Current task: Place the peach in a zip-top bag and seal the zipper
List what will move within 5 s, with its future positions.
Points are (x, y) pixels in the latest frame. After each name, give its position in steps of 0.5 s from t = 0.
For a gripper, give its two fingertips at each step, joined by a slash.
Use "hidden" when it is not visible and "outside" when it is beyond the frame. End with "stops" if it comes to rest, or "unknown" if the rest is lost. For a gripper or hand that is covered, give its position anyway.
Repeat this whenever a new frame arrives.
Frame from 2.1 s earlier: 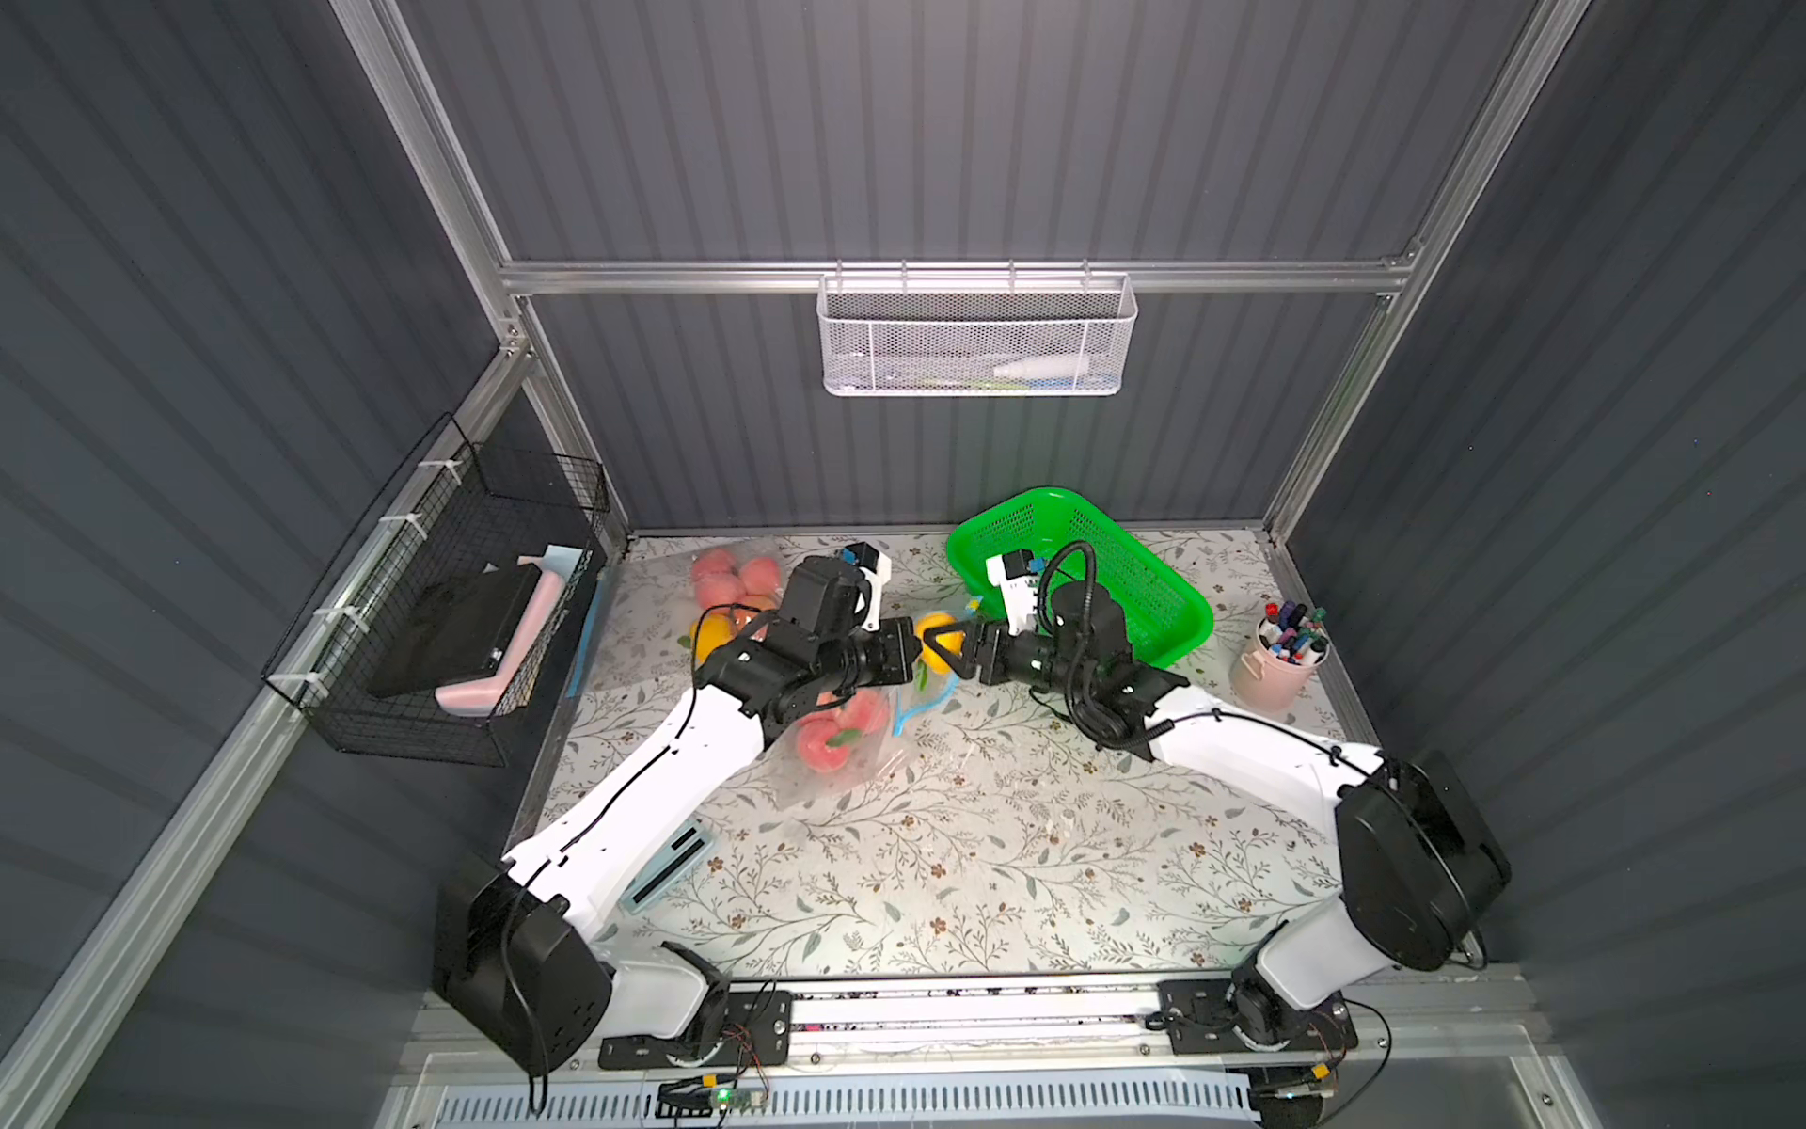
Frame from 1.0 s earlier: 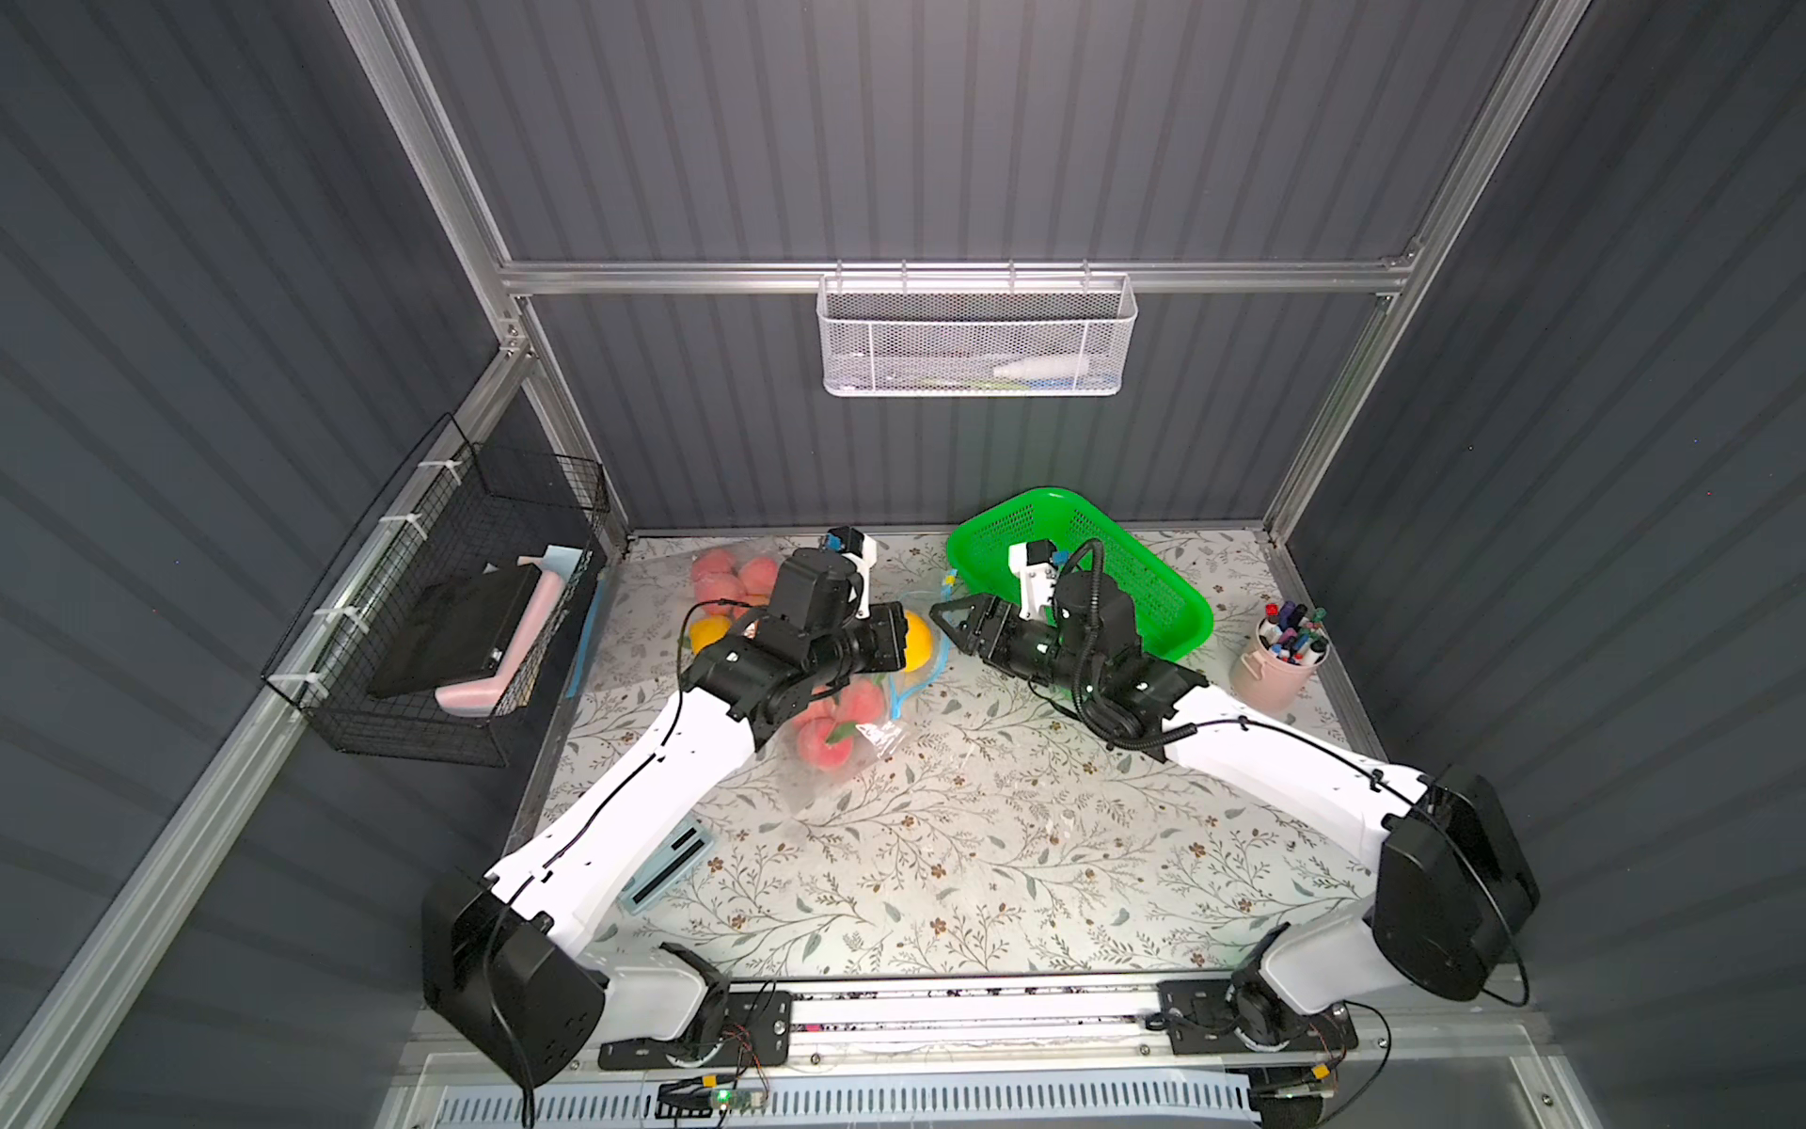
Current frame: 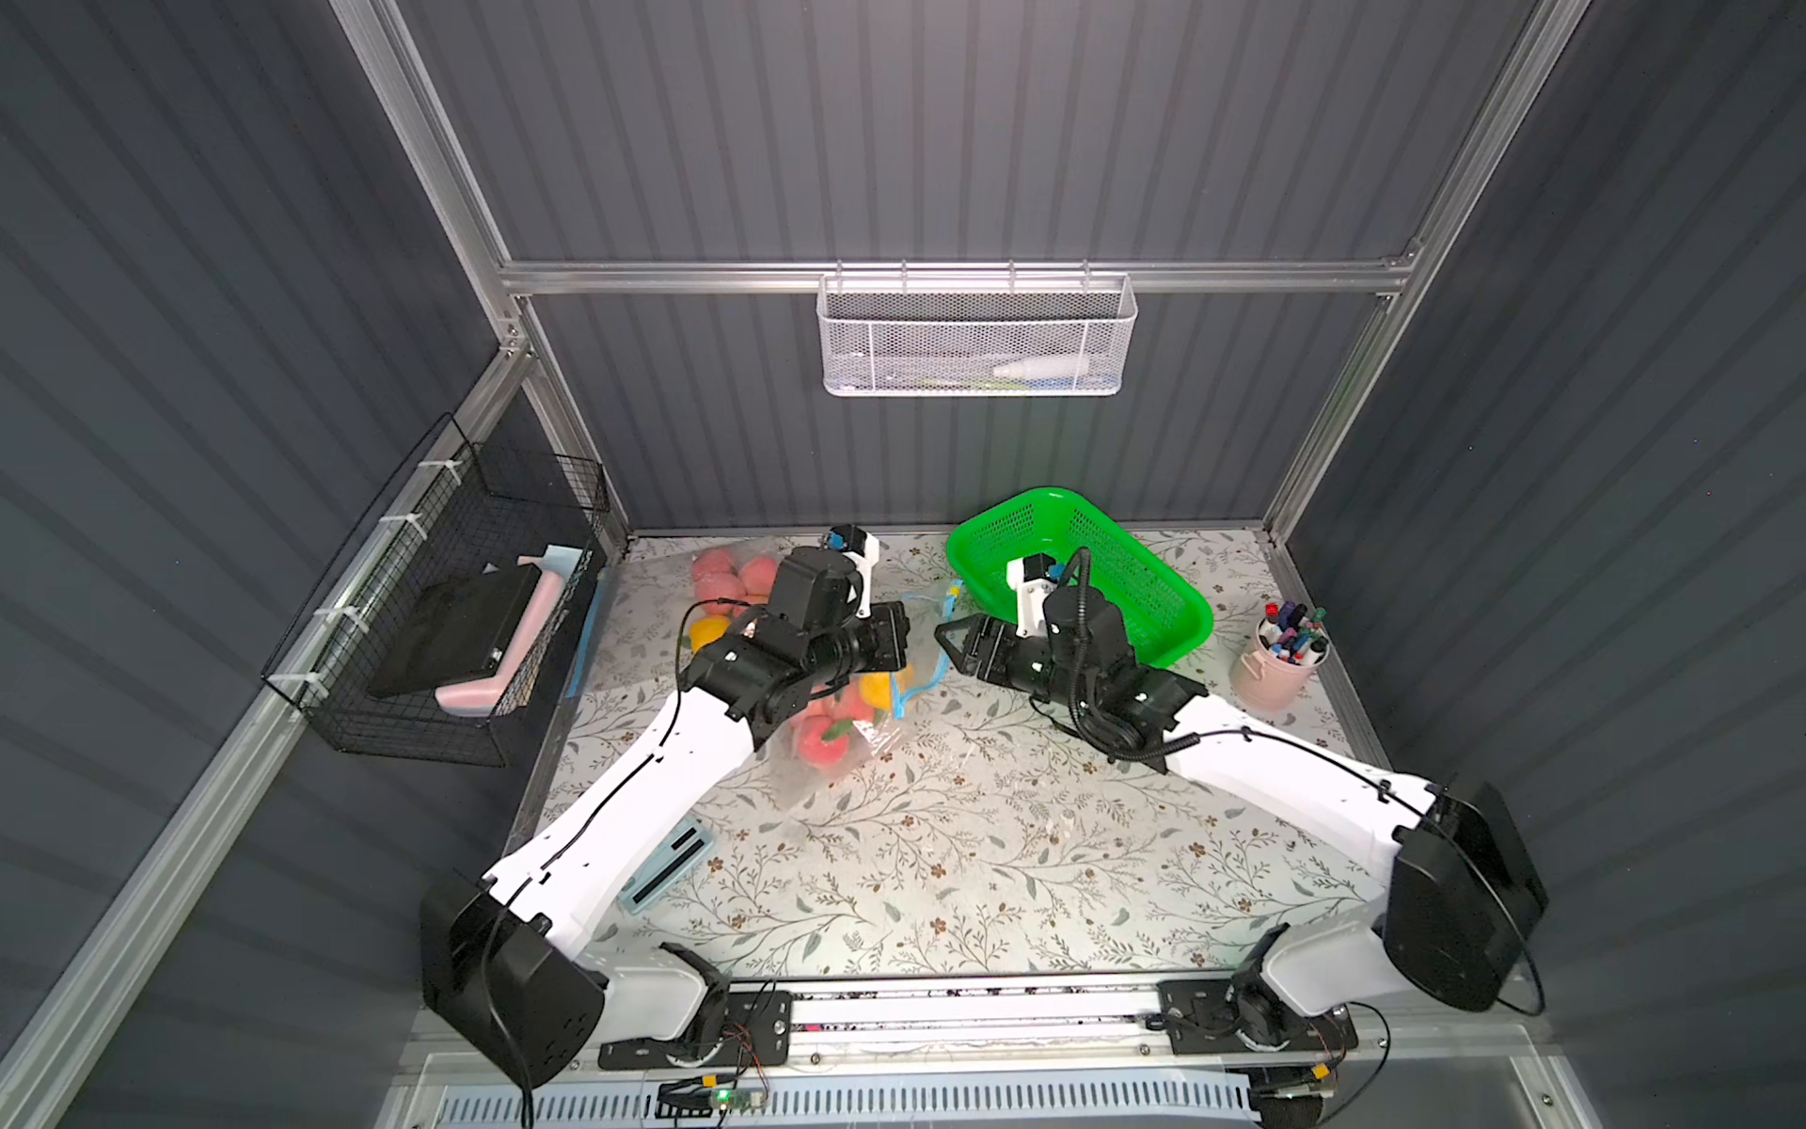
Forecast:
yellow peach: (875, 686) (875, 687) (878, 692) (905, 693) (964, 715) (976, 720) (970, 720) (985, 743) (985, 751) stops
clear zip-top bag with blue zipper: (858, 711) (858, 711) (861, 708) (889, 689) (966, 646) (976, 649) (974, 665) (974, 698) stops
pink peach with leaf: (824, 739) (824, 739) (824, 739) (866, 725) (967, 688) (968, 686) (944, 691) (915, 708) (922, 706) (920, 706) (902, 723)
pink peach: (821, 697) (821, 697) (818, 697) (856, 686) (971, 670) (971, 664) (961, 665) (954, 695) (957, 698) (957, 705) (951, 714)
pink peach: (855, 711) (854, 712) (852, 714) (886, 709) (971, 693) (976, 692) (960, 699) (946, 729) (951, 734) (951, 739) (947, 752)
robot's left gripper: (909, 625)/(910, 625) (906, 626)/(908, 626) (896, 629)/(914, 628) (844, 604)/(919, 601) (841, 587)/(915, 592) (825, 588)/(901, 593) (906, 574)/(962, 620) (938, 556)/(973, 614) (955, 571)/(970, 605) (968, 594)/(973, 610) (957, 609)/(958, 610)
robot's right gripper: (937, 631)/(971, 641) (932, 624)/(960, 630) (939, 621)/(941, 621) (963, 577)/(964, 577) (995, 555)/(996, 554) (989, 569)/(990, 567) (982, 577)/(982, 576) (978, 620)/(978, 618) (979, 630)/(979, 629) (979, 628)/(979, 627) (987, 618)/(986, 613)

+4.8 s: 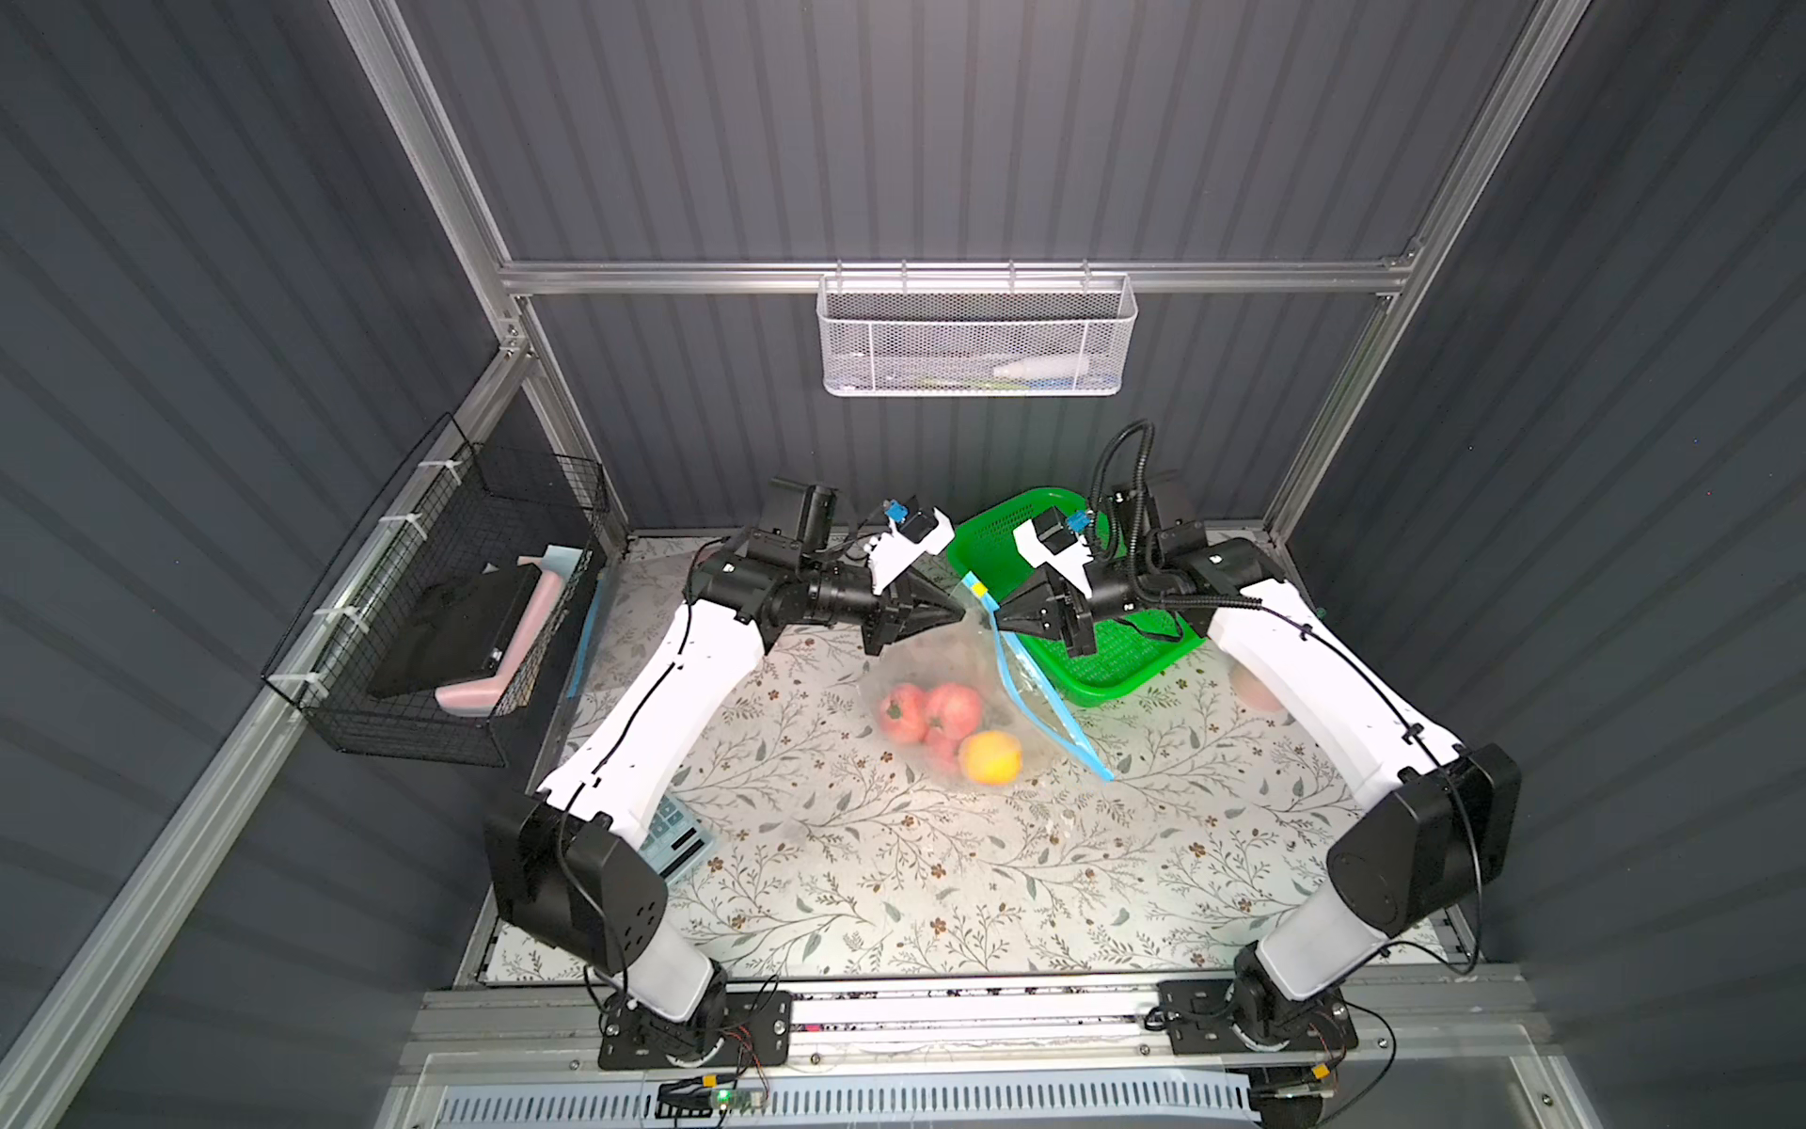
yellow peach: (990, 759) (993, 756) (996, 742) (990, 711) (1008, 727) (1025, 744) (1045, 758) (1062, 755) (1033, 751) stops
clear zip-top bag with blue zipper: (974, 700) (974, 694) (971, 689) (968, 669) (982, 679) (996, 689) (1012, 697) (1024, 702) (999, 700) stops
pink peach with leaf: (906, 717) (895, 737) (892, 754) (886, 725) (903, 737) (920, 750) (942, 759) (960, 768) (928, 771) stops
pink peach: (954, 711) (945, 720) (943, 720) (937, 692) (953, 707) (969, 722) (990, 734) (1006, 737) (976, 739) stops
pink peach: (948, 748) (945, 759) (943, 762) (934, 725) (953, 742) (972, 758) (996, 771) (1016, 776) (982, 776) stops
robot's right gripper: (984, 622)/(983, 620) (1005, 623)/(1015, 583) (977, 607)/(991, 558) (968, 630)/(970, 596) (971, 618)/(971, 615) (972, 623)/(972, 622) (972, 633)/(971, 612) (963, 611)/(965, 581) (961, 612)/(963, 585) stops

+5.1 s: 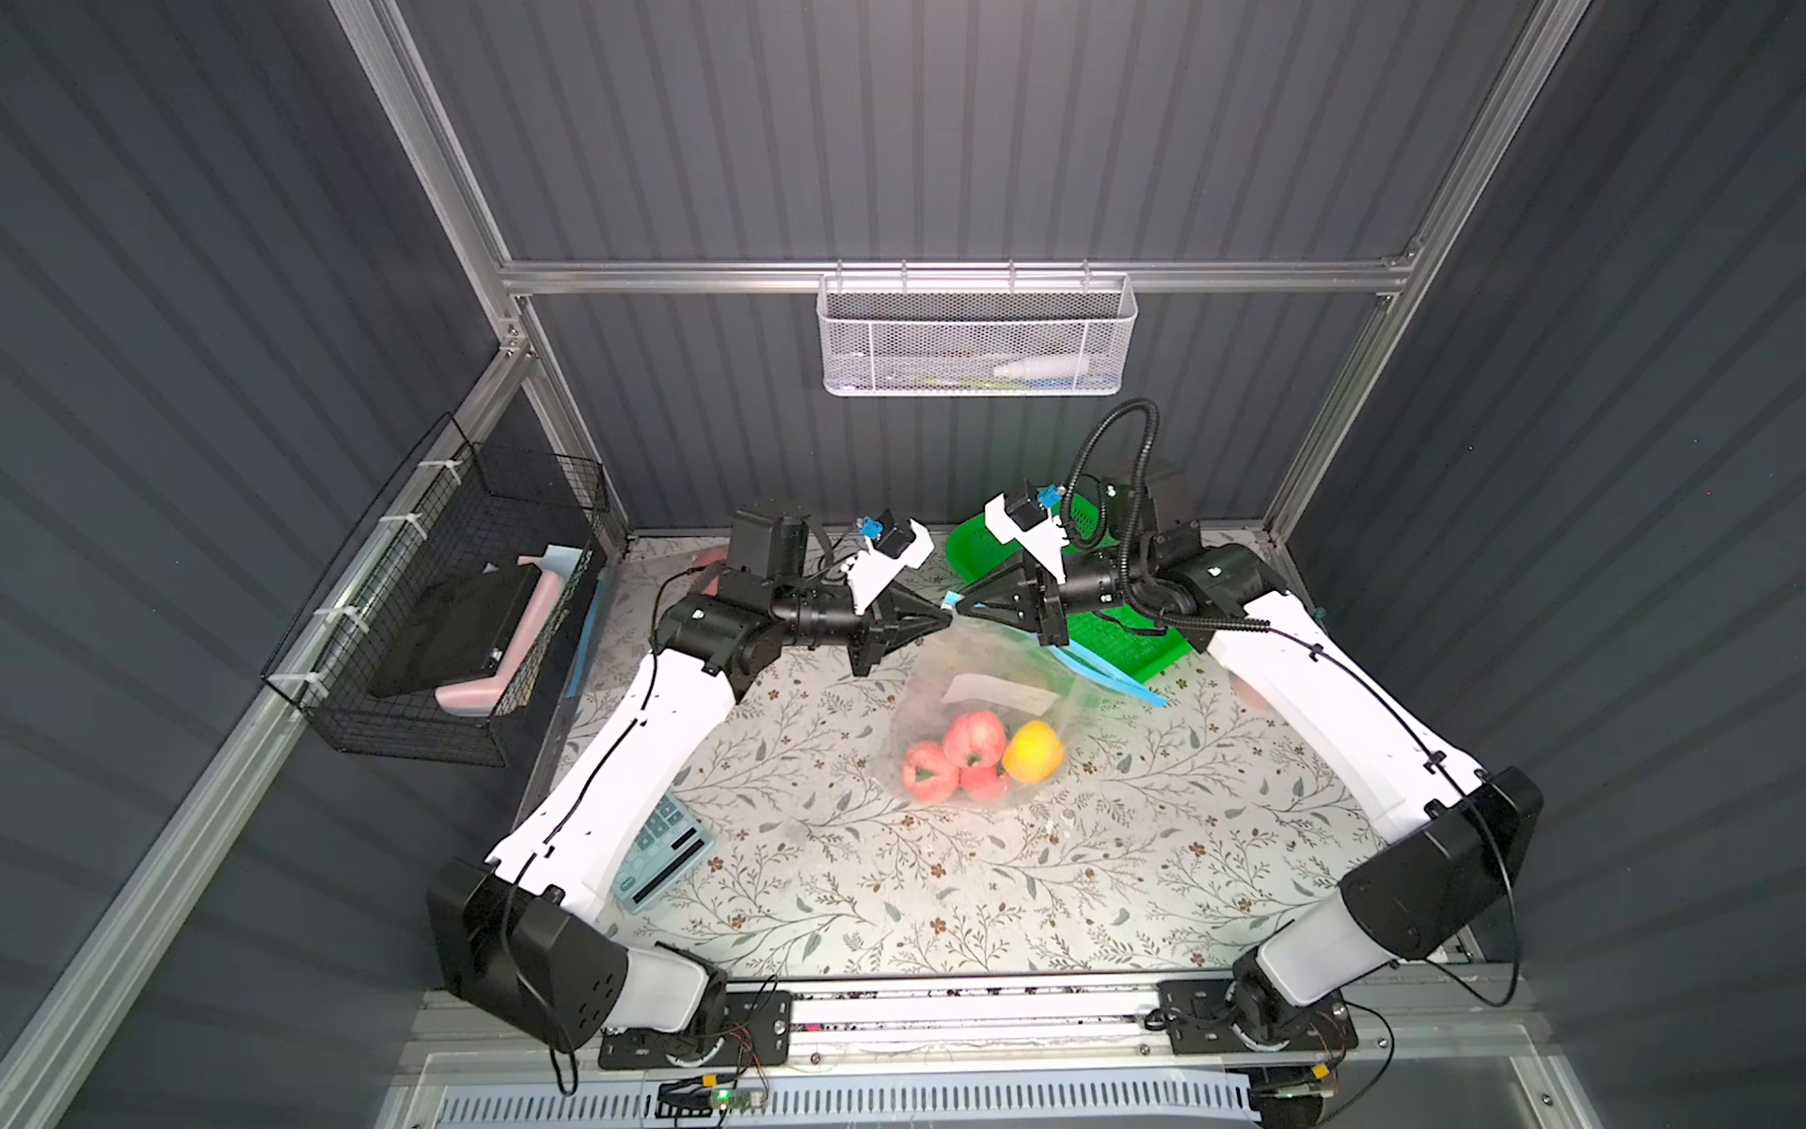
yellow peach: (1033, 751) (1025, 746) (1023, 747) (1024, 751) (1011, 754) (1016, 753) (1015, 750) (1012, 744) (1004, 739) (919, 703) (856, 679)
clear zip-top bag with blue zipper: (999, 700) (994, 695) (992, 699) (990, 703) (983, 702) (984, 700) (982, 699) (980, 695) (971, 686) (898, 679) (843, 682)
pink peach with leaf: (928, 771) (921, 761) (920, 766) (917, 756) (907, 754) (911, 759) (910, 770) (905, 767) (899, 763) (841, 759) (797, 761)
pink peach: (976, 739) (969, 730) (966, 735) (965, 731) (957, 732) (959, 735) (959, 739) (955, 735) (948, 728) (874, 716) (820, 713)
pink peach: (982, 776) (972, 764) (971, 769) (968, 765) (957, 765) (960, 767) (962, 773) (959, 770) (955, 766) (880, 747) (821, 736)
robot's left gripper: (950, 620)/(950, 622) (952, 616)/(956, 625) (957, 620)/(958, 622) (945, 627)/(946, 629) (938, 614)/(946, 633) (955, 606)/(961, 618) (961, 612)/(961, 613) (958, 609)/(958, 611) (936, 600)/(937, 602) (857, 568)/(859, 569) (884, 603)/(885, 604)
robot's right gripper: (957, 607)/(957, 603) (961, 611)/(960, 606) (961, 611)/(961, 606) (961, 620)/(961, 615) (967, 614)/(967, 609) (965, 616)/(965, 611) (965, 620)/(965, 606) (964, 618)/(964, 610) (977, 621)/(978, 613) (995, 617)/(997, 608) (964, 610)/(972, 575)

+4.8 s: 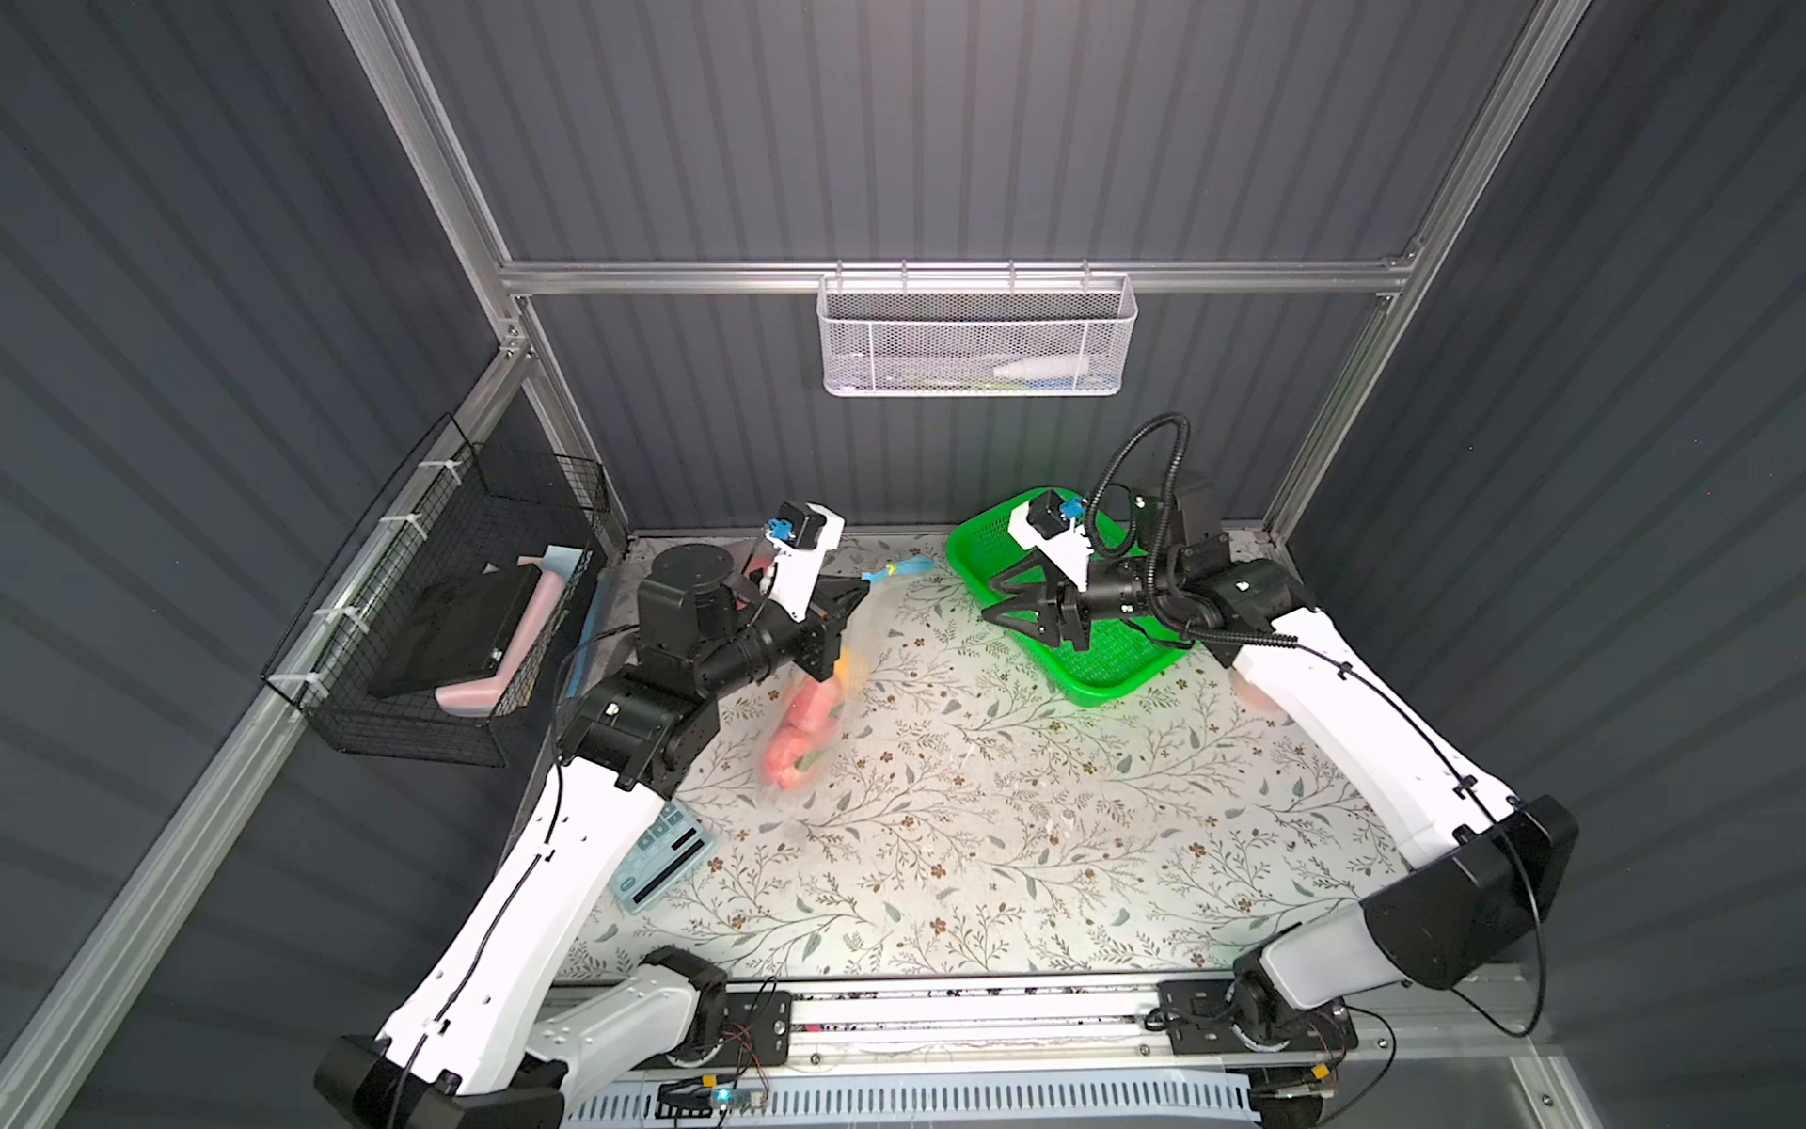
yellow peach: (844, 672) (873, 689) (903, 706) (911, 709) (919, 713) (926, 709) (927, 716) (928, 723) (937, 740) (948, 759) (948, 759)
clear zip-top bag with blue zipper: (835, 675) (855, 694) (875, 714) (883, 713) (891, 712) (897, 698) (891, 706) (886, 714) (894, 724) (909, 734) (909, 734)
pink peach with leaf: (790, 756) (807, 768) (824, 779) (831, 779) (838, 779) (832, 757) (834, 767) (835, 778) (841, 798) (849, 818) (849, 816)
pink peach: (810, 708) (835, 720) (861, 731) (868, 733) (875, 736) (878, 723) (878, 729) (878, 734) (885, 750) (895, 767) (895, 766)
pink peach: (813, 731) (834, 744) (855, 756) (862, 755) (869, 754) (872, 746) (877, 754) (881, 762) (893, 782) (906, 804) (906, 802)
robot's left gripper: (868, 586)/(870, 587) (899, 623)/(900, 624) (904, 634)/(905, 635) (892, 630)/(893, 632) (850, 598)/(851, 599) (888, 610)/(927, 643) (929, 618)/(932, 622) (920, 620)/(921, 622) stops
robot's right gripper: (983, 616)/(989, 586) (953, 630)/(955, 592) (944, 647)/(941, 616) (938, 642)/(938, 636) (970, 638)/(970, 632) (953, 632)/(953, 626) (944, 638)/(944, 632) (946, 636)/(946, 626) (966, 637)/(967, 621) (939, 643)/(938, 617) (937, 637)/(937, 630)

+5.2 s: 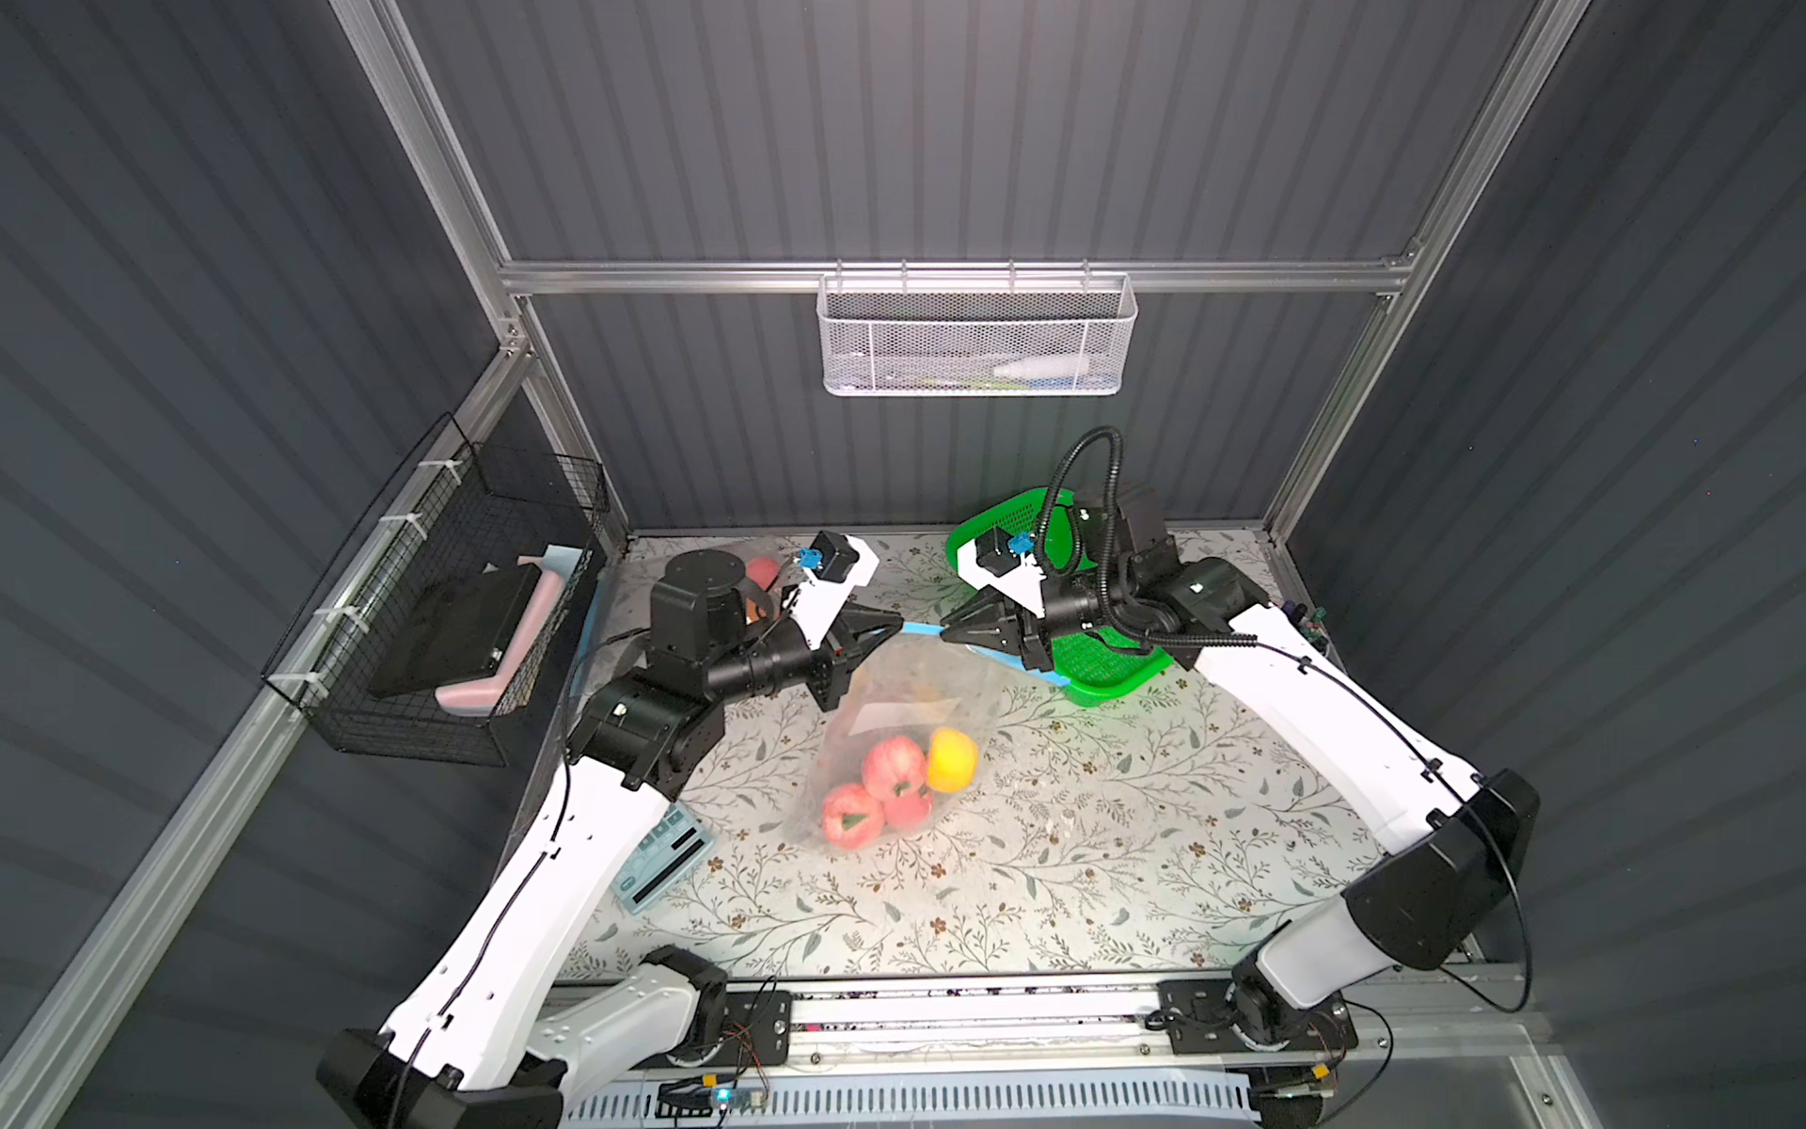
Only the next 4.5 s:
yellow peach: (948, 759) (947, 747) (945, 734) (945, 725) (954, 728) (910, 701) (895, 694) (896, 695) stops
clear zip-top bag with blue zipper: (909, 734) (906, 720) (903, 706) (909, 697) (914, 700) (849, 692) stops
pink peach with leaf: (849, 816) (849, 802) (849, 787) (849, 776) (869, 790) (870, 790) (863, 776) stops
pink peach: (895, 765) (892, 752) (889, 739) (889, 734) (900, 739) (861, 732) (827, 723) stops
pink peach: (906, 802) (904, 787) (903, 773) (903, 765) (920, 776) (912, 759) stops
robot's left gripper: (898, 620)/(899, 622) (873, 608)/(874, 610) (858, 600)/(859, 601) (852, 597)/(854, 598) (836, 592)/(838, 592) (672, 603)/(747, 583) (634, 737)/(704, 704) (665, 731)/(736, 716) (698, 705)/(764, 700) (698, 692)/(763, 686)
robot's right gripper: (944, 634)/(944, 627) (978, 629)/(979, 623) (1017, 625)/(1018, 619) (1034, 621)/(1036, 615) (1026, 617)/(1042, 586) (1087, 582)/(1153, 573) (1183, 660)/(1257, 683) stops

